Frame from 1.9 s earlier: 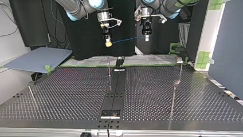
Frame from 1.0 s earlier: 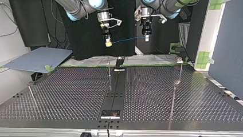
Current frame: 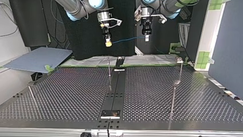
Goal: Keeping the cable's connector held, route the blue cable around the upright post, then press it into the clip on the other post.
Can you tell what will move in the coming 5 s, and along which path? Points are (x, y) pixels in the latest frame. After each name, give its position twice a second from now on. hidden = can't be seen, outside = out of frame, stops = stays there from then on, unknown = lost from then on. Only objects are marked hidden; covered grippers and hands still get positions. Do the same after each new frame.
blue cable: (138, 37) (138, 37) (138, 37) (138, 37) (139, 36) (139, 36) (139, 36) (139, 36) (140, 36) (142, 40) (145, 48)
robot's left gripper: (146, 40) (146, 40) (146, 40) (146, 40) (147, 38) (147, 38) (147, 38) (146, 37) (146, 39) (149, 40) (153, 50)
robot's right gripper: (108, 44) (108, 44) (108, 44) (108, 44) (109, 44) (109, 44) (109, 44) (109, 44) (112, 44) (114, 51) (114, 59)

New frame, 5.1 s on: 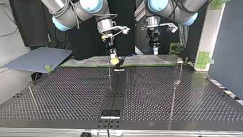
blue cable: (146, 50) (149, 58) (152, 63) (155, 72) (157, 82) (160, 89) (164, 96) (166, 100) (164, 99) (160, 97) (160, 95)
robot's left gripper: (155, 53) (162, 62) (172, 67) (176, 78) (186, 92) (193, 104) (198, 106) (198, 104) (188, 101) (181, 99) (181, 97)
robot's right gripper: (115, 61) (117, 66) (118, 68) (118, 77) (123, 81) (127, 88) (128, 96) (127, 104) (125, 94) (124, 84) (124, 75)

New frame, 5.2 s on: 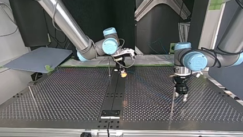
blue cable: (160, 95) (159, 92) (158, 91) (157, 91) (155, 90) stops
robot's left gripper: (181, 97) (176, 95) (176, 95) (176, 95) (175, 95) (174, 94) (174, 94) (177, 93) (179, 92) (184, 93) (183, 91)
robot's right gripper: (123, 73) (122, 65) (120, 61) (119, 58) (114, 53) (109, 47) stops

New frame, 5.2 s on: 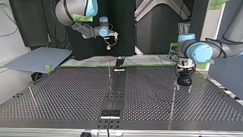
robot's left gripper: (184, 90) (186, 90) (186, 86) (184, 85) (184, 83) (185, 80) (187, 79) (183, 83) (183, 82) (180, 81) (181, 85)

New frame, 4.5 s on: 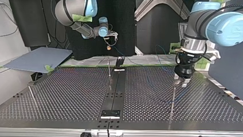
robot's left gripper: (180, 81) (181, 85) (180, 84) (183, 84) (183, 85) (174, 84) (160, 84) (155, 83) (144, 81) (151, 86) (150, 88)

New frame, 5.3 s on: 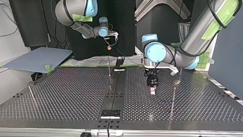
robot's left gripper: (153, 90) (153, 92) (155, 91) (153, 89) (153, 89) (150, 86) (147, 79) (148, 78) (148, 74) (145, 69) (144, 68)

